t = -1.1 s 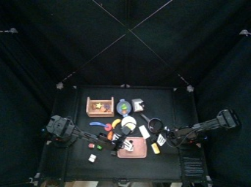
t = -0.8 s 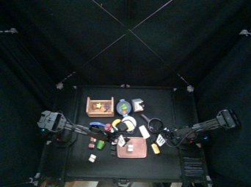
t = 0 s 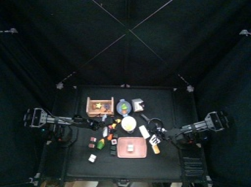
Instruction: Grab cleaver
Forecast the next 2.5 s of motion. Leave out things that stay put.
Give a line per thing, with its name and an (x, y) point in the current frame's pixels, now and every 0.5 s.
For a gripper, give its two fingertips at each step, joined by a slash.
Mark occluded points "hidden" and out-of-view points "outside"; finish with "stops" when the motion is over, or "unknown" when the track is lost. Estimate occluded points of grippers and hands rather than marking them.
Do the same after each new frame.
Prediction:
robot's left gripper: (118, 124)/(118, 132) (114, 128)/(113, 136) (112, 132)/(109, 141) (111, 131)/(109, 140) (111, 129)/(109, 138) (111, 129)/(109, 138)

